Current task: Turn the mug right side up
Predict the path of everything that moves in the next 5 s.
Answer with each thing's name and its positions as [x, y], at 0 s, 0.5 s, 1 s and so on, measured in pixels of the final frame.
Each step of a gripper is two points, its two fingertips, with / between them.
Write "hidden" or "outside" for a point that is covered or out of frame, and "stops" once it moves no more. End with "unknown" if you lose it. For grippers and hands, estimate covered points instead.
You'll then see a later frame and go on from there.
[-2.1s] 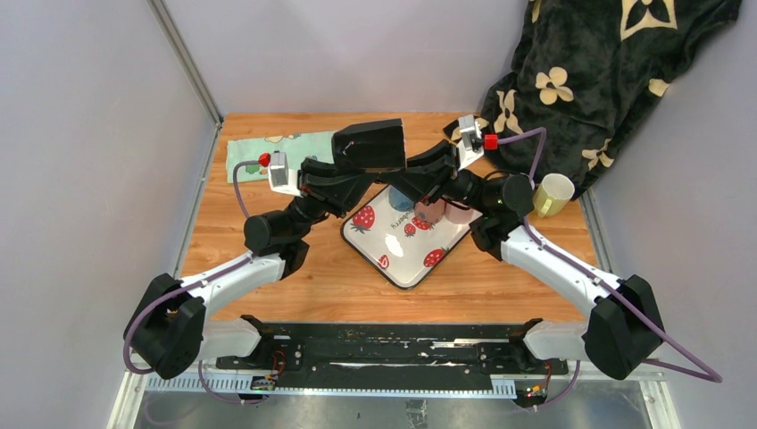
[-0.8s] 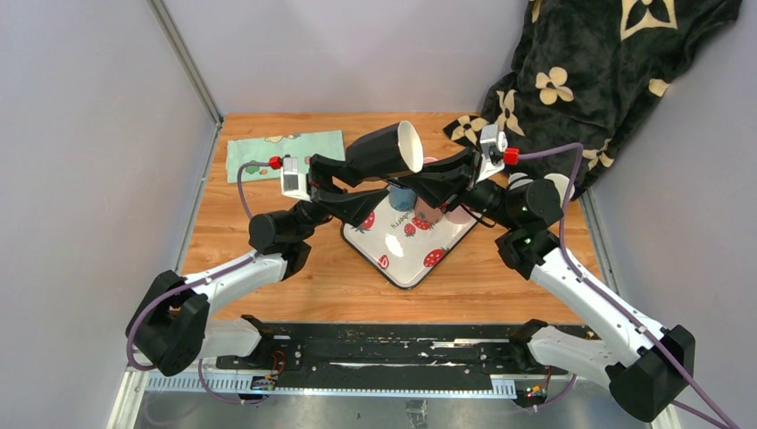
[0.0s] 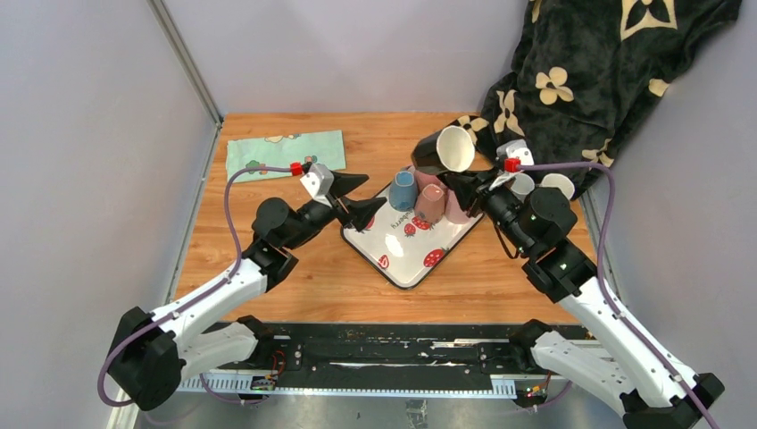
black mug: [444, 152] [515, 171] hidden [597, 212] [595, 215] [593, 218] [587, 219] [582, 219] [579, 219] [578, 219] hidden
robot's left gripper: [368, 176]/[386, 197] [356, 186]/[376, 207] [351, 192]/[371, 214] [351, 195]/[371, 217] [356, 200]/[375, 222] stops
robot's right gripper: [449, 173]/[454, 170] [514, 191]/[521, 191] [569, 211]/[574, 214] [581, 226]/[586, 229] [582, 228]/[587, 231] [578, 228]/[583, 232] [571, 231]/[576, 234] [570, 228]/[574, 231] [567, 222]/[577, 229] [566, 220]/[580, 231] [572, 218]/[590, 233]

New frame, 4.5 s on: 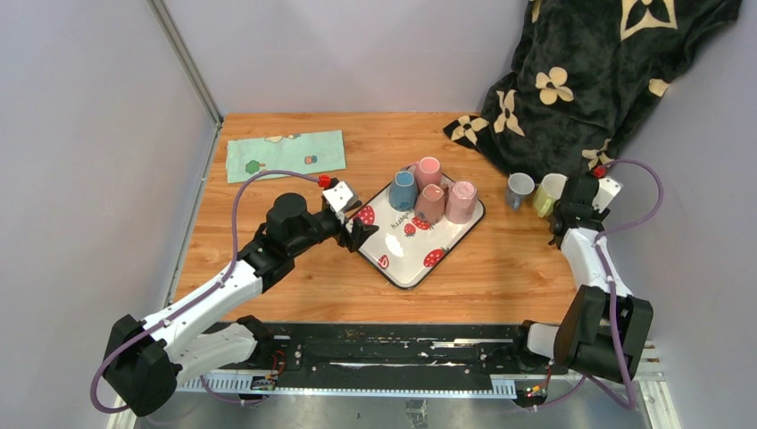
large pink mug: [427, 175] [427, 175] [427, 175] [427, 175] [427, 175] [427, 176] [427, 179] [427, 182] [428, 194] [427, 201] [423, 205]
blue mug: [402, 191] [402, 191] [402, 191] [402, 191] [402, 191] [402, 191] [401, 193] [400, 194] [398, 197] [393, 206] [388, 214]
small salmon mug: [429, 203] [429, 203] [429, 203] [429, 203] [429, 203] [429, 203] [429, 206] [430, 208] [435, 220] [437, 227] [435, 230]
robot's left gripper: [361, 204]/[379, 227] [360, 202]/[378, 225] [348, 197]/[371, 213] [339, 195]/[365, 208] [334, 195]/[360, 209] [333, 195]/[360, 210] [334, 195]/[360, 210] stops
robot's right gripper: [566, 220]/[581, 231] [573, 216]/[592, 232] [546, 179]/[569, 191] [480, 170]/[502, 173] [448, 155]/[468, 154] [437, 145]/[455, 144] [431, 157]/[447, 154] [418, 164]/[433, 157] [416, 177]/[431, 171] [412, 188]/[426, 181] [406, 195]/[420, 188]

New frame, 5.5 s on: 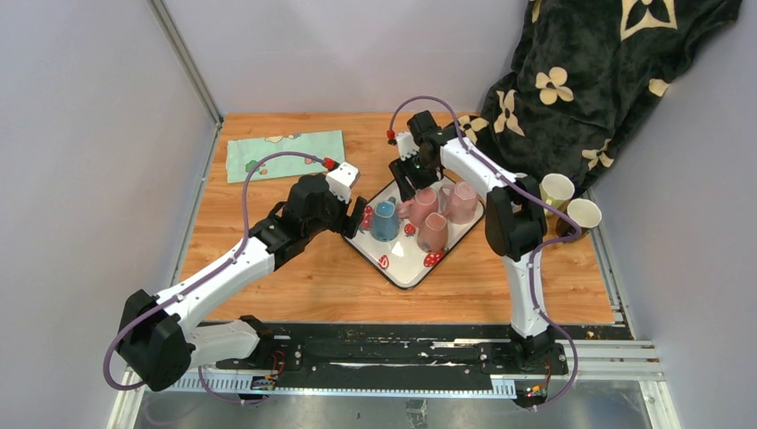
robot's left gripper: [337, 201]/[363, 216] [338, 201]/[363, 217] [350, 197]/[373, 216] [388, 179]/[402, 205] [401, 178]/[409, 201] [400, 186]/[409, 205] [403, 189]/[413, 208] [405, 197]/[413, 211] [408, 201]/[414, 211] stops
robot's right gripper: [402, 201]/[415, 193] [411, 193]/[425, 183] [433, 196]/[451, 188] [452, 227]/[471, 221] [466, 233]/[486, 227] [471, 232]/[492, 227] [472, 232]/[494, 227] stops

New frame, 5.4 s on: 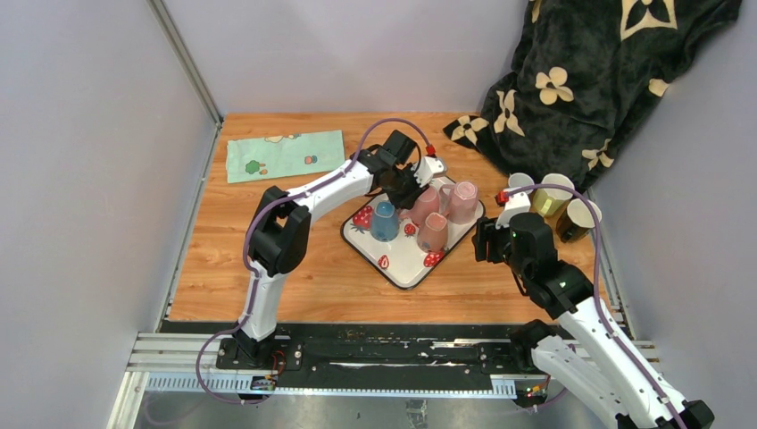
large pink mug: [423, 206] [422, 205] [425, 200] [432, 191] [428, 183] [422, 166] [416, 150] [392, 138] [374, 136] [366, 137] [368, 141]
robot's left gripper: [410, 204]/[412, 208] [408, 203]/[410, 207] [410, 199]/[412, 203] [415, 188]/[417, 192] [411, 182]/[414, 186] [408, 162]/[411, 165] [405, 149]/[407, 152] [373, 153]/[375, 155] [358, 155]/[360, 157] [355, 155]/[355, 158] [359, 160]/[360, 163]
robot's right gripper: [474, 237]/[495, 233] [475, 237]/[496, 233] [475, 238]/[496, 234] [477, 237]/[498, 233] [478, 236]/[499, 235] [463, 226]/[482, 226] [442, 209]/[458, 209] [420, 200]/[433, 194] [394, 193]/[404, 182] [386, 184]/[393, 170] [388, 170]/[393, 156]

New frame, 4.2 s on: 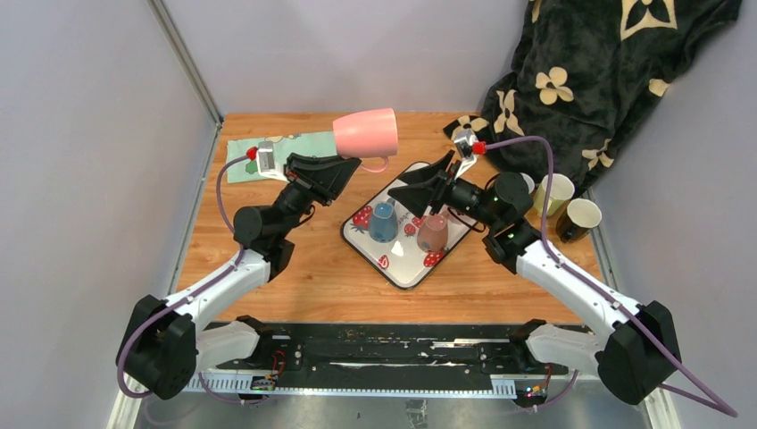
large pink mug: [365, 135] [367, 139] [367, 140] [367, 139] [367, 139] [366, 137] [365, 137] [368, 135] [372, 137] [386, 137] [463, 149]
robot's left gripper: [356, 154]/[357, 156] [355, 157]/[355, 160] [361, 160]/[361, 163] [361, 159]/[361, 162] [361, 159]/[362, 162] [361, 158]/[361, 161] [361, 158]/[361, 160] [361, 157]/[361, 164] [363, 159]/[363, 170] [365, 168]/[369, 179] [349, 171]/[364, 181]
robot's right gripper: [388, 189]/[398, 176] [388, 179]/[393, 164] [386, 167]/[389, 158] [385, 165]/[386, 160] [379, 165]/[381, 157] [373, 164]/[375, 157] [374, 161]/[374, 158] [377, 161]/[378, 158] [384, 160]/[385, 157] [396, 160]/[397, 157] [462, 166]/[467, 165]

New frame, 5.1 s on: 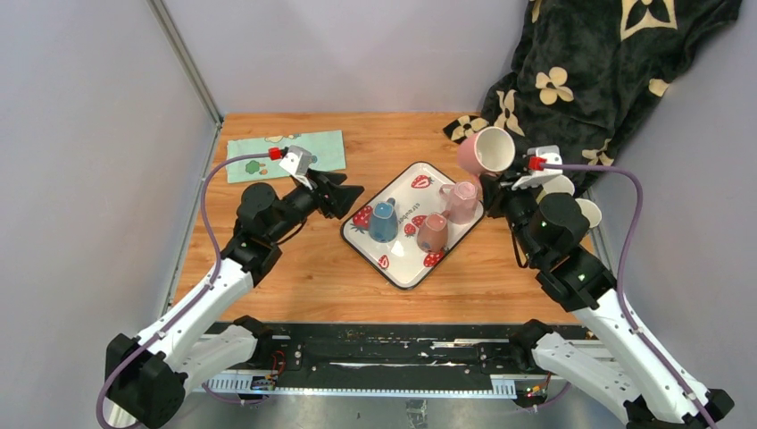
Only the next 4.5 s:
large pink mug: [486, 153] [522, 186] [535, 210] hidden hidden hidden hidden hidden [546, 238] [546, 238]
robot's left gripper: [345, 175]/[362, 185] [337, 181]/[357, 191] [336, 184]/[356, 193] [337, 185]/[358, 195] [338, 186]/[358, 195] [339, 186]/[359, 196] [339, 187]/[359, 197] [337, 189]/[358, 198] [332, 187]/[358, 197] [325, 189]/[353, 197]
robot's right gripper: [483, 174]/[488, 173] [526, 204]/[531, 205] [527, 229]/[532, 231] [533, 241]/[538, 243] [536, 245]/[541, 248] [536, 248]/[540, 250] [535, 246]/[545, 253] [533, 240]/[551, 251] [534, 226]/[553, 238] [520, 207]/[546, 219]

